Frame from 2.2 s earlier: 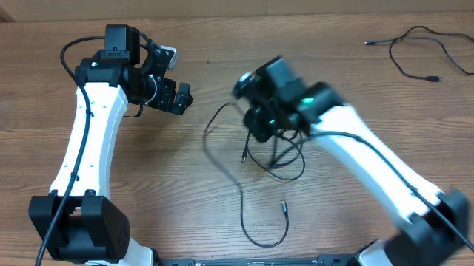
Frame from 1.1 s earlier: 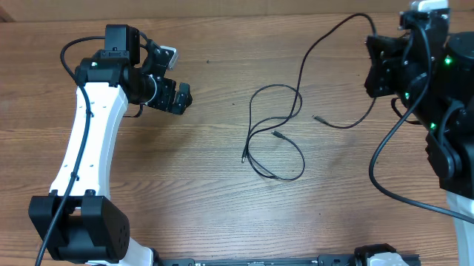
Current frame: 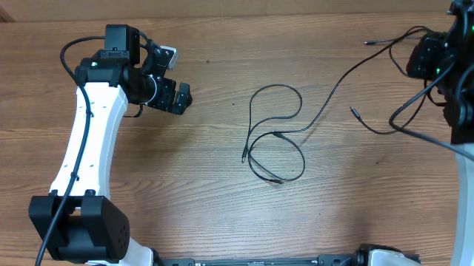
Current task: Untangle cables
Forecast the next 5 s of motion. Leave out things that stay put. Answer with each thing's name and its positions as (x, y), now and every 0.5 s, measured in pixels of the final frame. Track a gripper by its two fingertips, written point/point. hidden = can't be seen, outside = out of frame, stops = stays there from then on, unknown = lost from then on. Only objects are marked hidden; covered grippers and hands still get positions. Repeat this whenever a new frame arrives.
black cable with silver plugs: (342, 105) (342, 106) (342, 106) (343, 106) (350, 107) (382, 108) (404, 114) (413, 109) stops
robot's right gripper: (428, 40)/(428, 40) (428, 44)/(428, 44) (425, 45)/(425, 45) (425, 45)/(425, 45) (440, 47)/(440, 47) outside outside outside outside outside (437, 54)/(460, 75)

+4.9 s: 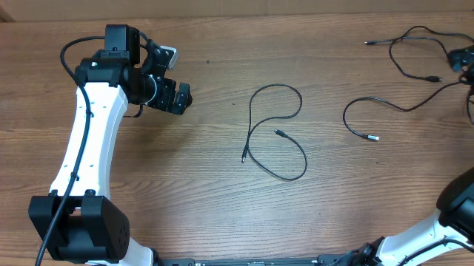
robot's right gripper: (449, 54)/(472, 76) (381, 56)/(407, 69) (334, 64)/(364, 70) (326, 67)/(356, 70) (326, 67)/(357, 71) (325, 68)/(356, 72) (325, 68)/(356, 72) (325, 70)/(356, 72) stops

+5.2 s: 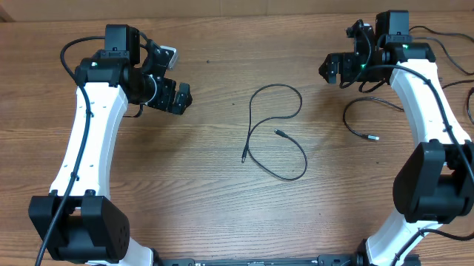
robot's right gripper: (322, 71)/(353, 70) (322, 70)/(353, 68) (322, 69)/(353, 67) (322, 69)/(353, 67) (322, 69)/(353, 67) (322, 68)/(353, 66) (322, 67)/(353, 65) (322, 67)/(353, 64) (322, 67)/(353, 64) (321, 67)/(353, 64) (292, 82)/(322, 74)

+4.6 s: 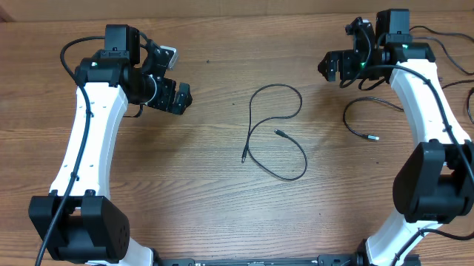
robot's right gripper: (320, 69)/(351, 66) (287, 85)/(317, 75) (286, 87)/(317, 78) stops

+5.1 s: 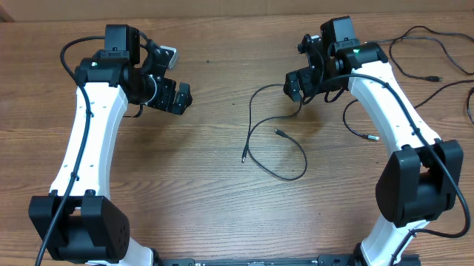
thin black cable with black plugs: (275, 131) (275, 131) (275, 131) (275, 131) (275, 131) (275, 131) (275, 131) (275, 131) (276, 130) (276, 130) (286, 102)
robot's right gripper: (287, 90)/(318, 81) (287, 95)/(318, 85) (275, 114)/(304, 104) (265, 124)/(293, 111) (272, 131)/(300, 118) (258, 160)/(284, 143) (252, 170)/(276, 151) (257, 166)/(268, 157) (261, 163)/(265, 160) (262, 163)/(262, 163) (293, 100)/(293, 100)

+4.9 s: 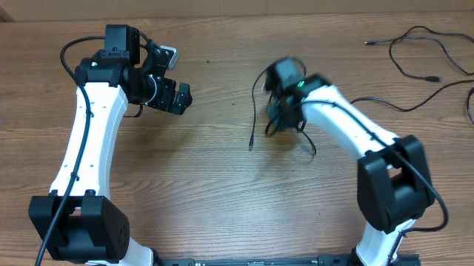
thin black cable with black plugs: (280, 109) (310, 72) (347, 87) (347, 92) (345, 95) (345, 95) (344, 97) (344, 98) (344, 98) (344, 98) (348, 85)
robot's right gripper: (283, 121)/(283, 121) (373, 54)/(373, 54) outside (429, 68)/(452, 79) (355, 72)/(389, 70) (346, 108)/(379, 103) (346, 125)/(369, 121) (348, 124)/(368, 121) (349, 127)/(370, 119) (359, 123)/(359, 123) (391, 96)/(391, 96)

